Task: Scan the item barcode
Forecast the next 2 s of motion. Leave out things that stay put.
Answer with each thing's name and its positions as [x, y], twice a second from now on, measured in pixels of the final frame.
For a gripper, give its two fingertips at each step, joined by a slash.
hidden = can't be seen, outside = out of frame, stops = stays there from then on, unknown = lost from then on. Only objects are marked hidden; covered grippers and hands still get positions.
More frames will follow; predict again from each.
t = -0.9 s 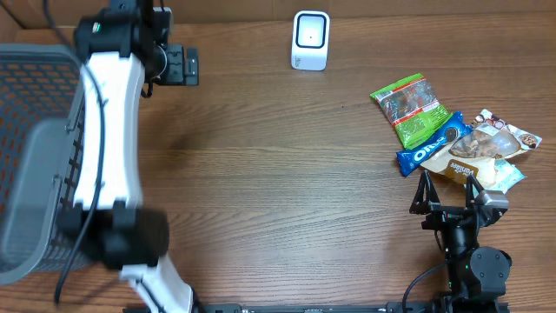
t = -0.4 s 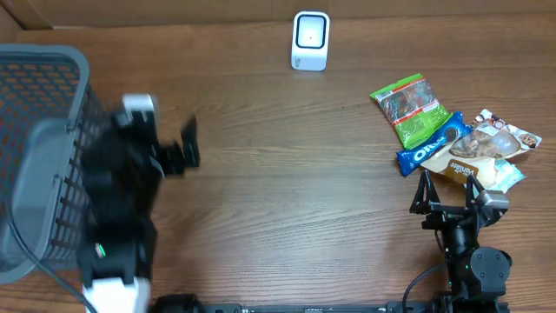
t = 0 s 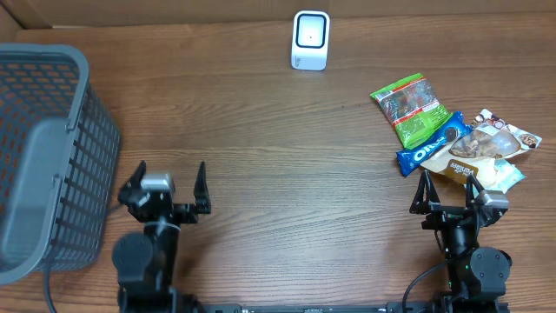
robot's left gripper: [147, 166]/[198, 165] [158, 182]/[206, 185] stops

